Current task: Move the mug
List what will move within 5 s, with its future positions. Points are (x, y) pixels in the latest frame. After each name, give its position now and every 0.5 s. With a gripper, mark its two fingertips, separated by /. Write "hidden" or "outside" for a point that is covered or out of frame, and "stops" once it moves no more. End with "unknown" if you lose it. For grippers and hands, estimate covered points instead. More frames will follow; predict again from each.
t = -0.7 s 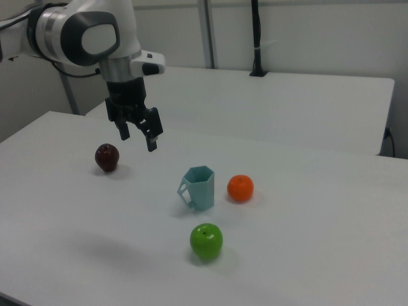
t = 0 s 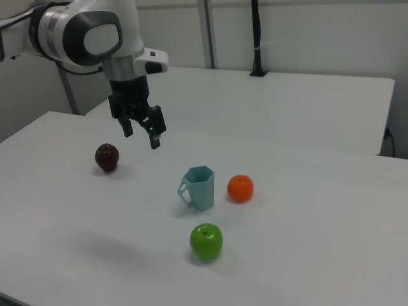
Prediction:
light blue hexagonal mug: (198, 188) (198, 188) (198, 188) (198, 188) (198, 187) (198, 186) (198, 184) (199, 180) (199, 174) (200, 169) (180, 177)
gripper: (155, 147)/(130, 136) (158, 146)/(136, 133) (180, 160)/(160, 147) (186, 189)/(167, 176) (188, 195)/(172, 183) (186, 197)/(177, 190) (184, 195)/(180, 191) (185, 193)/(180, 189) (186, 178)/(181, 175) (186, 179)/(181, 175) (179, 181)/(173, 178)

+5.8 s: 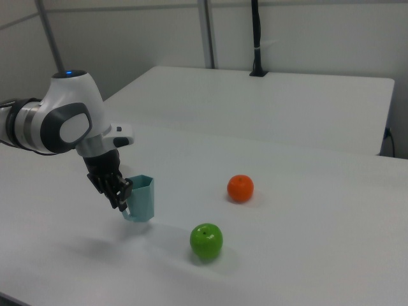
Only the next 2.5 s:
light blue hexagonal mug: (136, 199) (134, 206) (132, 209) stops
gripper: (124, 209)/(117, 207) (123, 215)/(116, 214) (123, 219)/(112, 216) (132, 208)/(106, 202) (144, 157)/(118, 151) (145, 151)/(119, 144)

